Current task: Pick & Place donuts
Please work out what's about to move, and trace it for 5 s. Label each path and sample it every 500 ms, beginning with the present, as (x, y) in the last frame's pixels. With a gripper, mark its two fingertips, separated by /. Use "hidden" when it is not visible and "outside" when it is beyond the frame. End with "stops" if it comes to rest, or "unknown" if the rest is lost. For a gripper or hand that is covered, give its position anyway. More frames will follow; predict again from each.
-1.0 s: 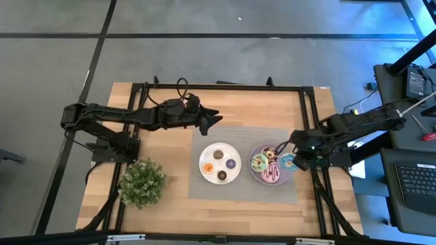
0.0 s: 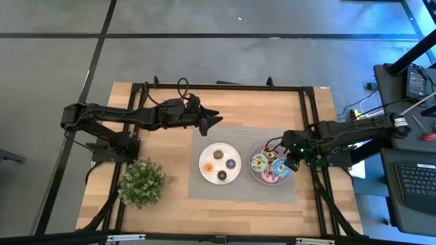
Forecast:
robot's left gripper: (219, 113)/(222, 118) (219, 113)/(222, 117) (219, 112)/(222, 118) (216, 112)/(219, 119) (189, 108)/(191, 114) (178, 109)/(180, 115) (170, 108)/(172, 113) (166, 108)/(169, 113) (169, 113)/(172, 119) stops
robot's right gripper: (287, 163)/(287, 163) (285, 164)/(287, 160) (286, 160)/(289, 156) (262, 141)/(265, 137) (258, 128)/(259, 123) (275, 125)/(275, 120) (289, 119)/(289, 115) (283, 119)/(284, 114) (280, 120)/(281, 114) (278, 119)/(280, 113) (278, 115)/(281, 111)

